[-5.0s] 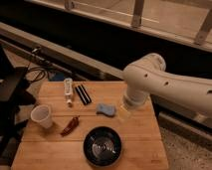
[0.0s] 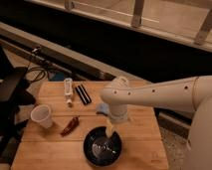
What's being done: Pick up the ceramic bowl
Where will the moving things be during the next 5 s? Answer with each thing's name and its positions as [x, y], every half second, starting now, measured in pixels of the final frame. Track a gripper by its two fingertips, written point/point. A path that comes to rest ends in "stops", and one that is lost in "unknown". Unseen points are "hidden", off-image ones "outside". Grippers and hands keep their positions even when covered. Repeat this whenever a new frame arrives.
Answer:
robot's right gripper: [110, 135]/[130, 123] [110, 137]/[129, 124] [109, 138]/[129, 126] [109, 140]/[128, 128] [111, 140]/[126, 130] [114, 139]/[123, 133] [115, 131]/[119, 128] [112, 129]/[118, 124] [104, 133]/[121, 119] [106, 136]/[124, 123] [108, 138]/[126, 125]

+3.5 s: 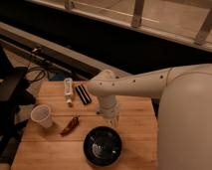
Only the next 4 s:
black ceramic bowl: [102, 147] [102, 147] [102, 147] [102, 147] [102, 146] [103, 146] [103, 142] [101, 135] [100, 129]
robot's right gripper: [112, 129]/[118, 124] [104, 133]/[121, 119] [106, 136]/[124, 123] [108, 138]/[126, 125] [109, 142]/[126, 131] [114, 137]/[122, 132] [115, 131]/[119, 128] [112, 123]/[116, 120] [112, 115]/[115, 112]

